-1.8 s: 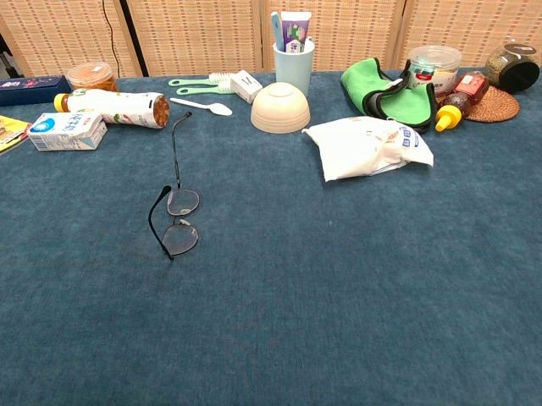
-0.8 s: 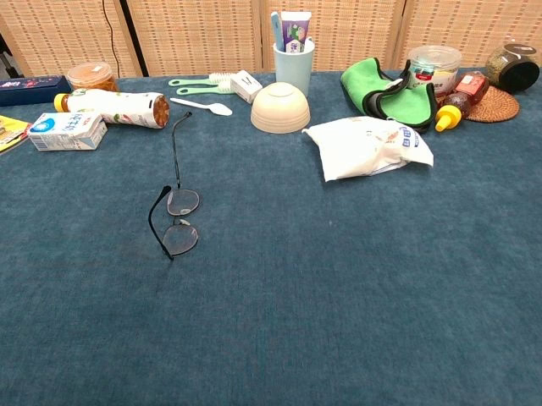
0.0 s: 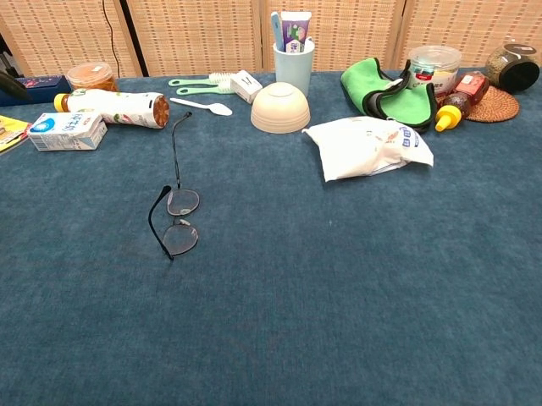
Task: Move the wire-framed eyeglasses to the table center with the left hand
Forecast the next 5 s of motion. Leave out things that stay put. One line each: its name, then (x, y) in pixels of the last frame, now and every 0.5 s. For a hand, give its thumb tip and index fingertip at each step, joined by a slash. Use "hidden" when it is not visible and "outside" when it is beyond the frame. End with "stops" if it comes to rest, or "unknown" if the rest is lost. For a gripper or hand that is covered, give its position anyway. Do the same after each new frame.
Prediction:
wire-framed eyeglasses: (176, 205) (176, 205) (179, 204) (188, 203) (199, 203) (212, 206) (224, 212) (226, 217) stops
five-fingered robot hand: (0, 148)/(31, 101) (69, 168)/(103, 119) (135, 183)/(170, 135) (196, 185)/(228, 140) (246, 193)/(276, 150) (283, 206)/(312, 161) (295, 215)/(323, 161) (303, 192)/(329, 129) (238, 164)/(282, 101) (175, 212)/(240, 150) (180, 216)/(240, 156)

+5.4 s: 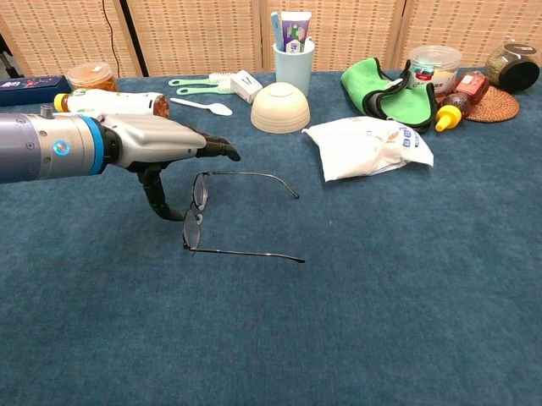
wire-framed eyeglasses: (226, 217) (233, 218) (238, 223) (237, 224) (238, 224) (240, 225) (246, 218) (236, 217) (242, 219) (247, 222) (250, 224)
five-fingered robot hand: (184, 218)/(239, 161) (197, 219)/(251, 169) (201, 223)/(244, 189) (201, 224)/(241, 188) (202, 225)/(255, 171) (205, 227)/(250, 184) (217, 217)/(235, 200) (207, 216)/(216, 206) (215, 214)/(230, 201) (219, 216)/(235, 201) (222, 219)/(230, 209)

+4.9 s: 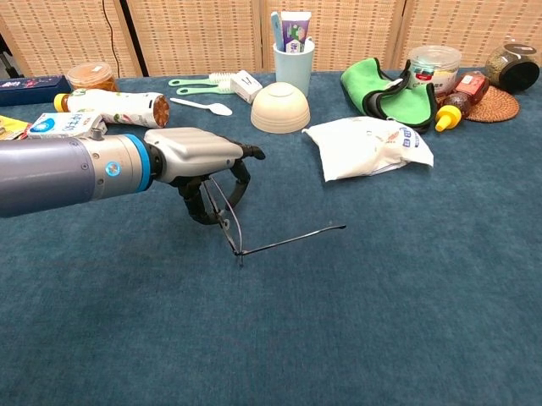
wire-framed eyeglasses: (249, 224) (254, 224) (255, 225) (255, 225) (255, 225) (270, 230) (299, 242) (306, 244) stops
five-fingered robot hand: (222, 219)/(226, 211) (222, 218)/(248, 195) (218, 209)/(275, 155) (198, 226)/(270, 175) (195, 219)/(264, 170) (235, 227)/(301, 178) (273, 242)/(344, 188) (287, 259)/(368, 213) (288, 257)/(374, 225) (290, 257)/(377, 234) (292, 257)/(378, 233)

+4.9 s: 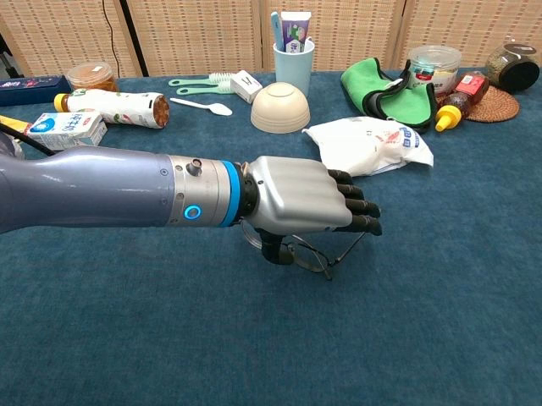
wire-framed eyeglasses: (308, 242) (305, 239) (308, 239) (312, 239) (315, 239) (312, 237) (305, 237) (301, 227) (302, 234) (308, 239) (317, 239)
five-fingered robot hand: (294, 259)/(379, 234) (285, 250)/(372, 228) (286, 248)/(371, 227) (294, 249)/(379, 227) (298, 251)/(383, 230) (301, 250)/(365, 237) (298, 250)/(329, 244) (295, 244)/(300, 238) (283, 241)/(341, 220) (297, 232)/(367, 202) (314, 229)/(382, 195)

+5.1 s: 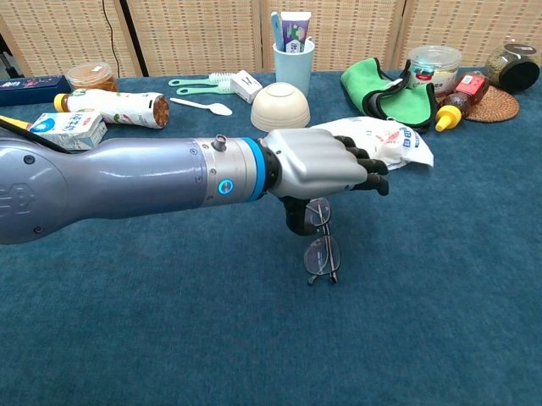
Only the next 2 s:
five-fingered robot hand: (317, 229)/(384, 195) (271, 198)/(335, 144) (125, 167)/(173, 88) outside outside

